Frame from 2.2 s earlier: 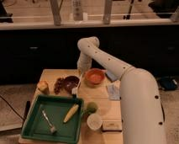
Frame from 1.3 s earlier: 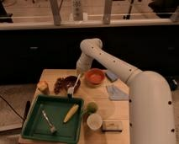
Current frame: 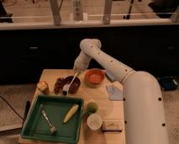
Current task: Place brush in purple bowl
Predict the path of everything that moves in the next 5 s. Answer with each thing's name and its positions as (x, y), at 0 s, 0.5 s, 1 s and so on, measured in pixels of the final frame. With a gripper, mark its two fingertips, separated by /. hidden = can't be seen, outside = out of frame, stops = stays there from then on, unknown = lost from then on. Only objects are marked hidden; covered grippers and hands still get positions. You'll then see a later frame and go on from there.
white dish brush: (69, 85) (68, 85) (68, 85) (69, 85) (71, 86) (72, 87) stops
robot's right gripper: (76, 76)/(75, 76) (74, 76)/(73, 76) (76, 78)/(71, 75) (81, 80)/(67, 73) (82, 81)/(67, 72) stops

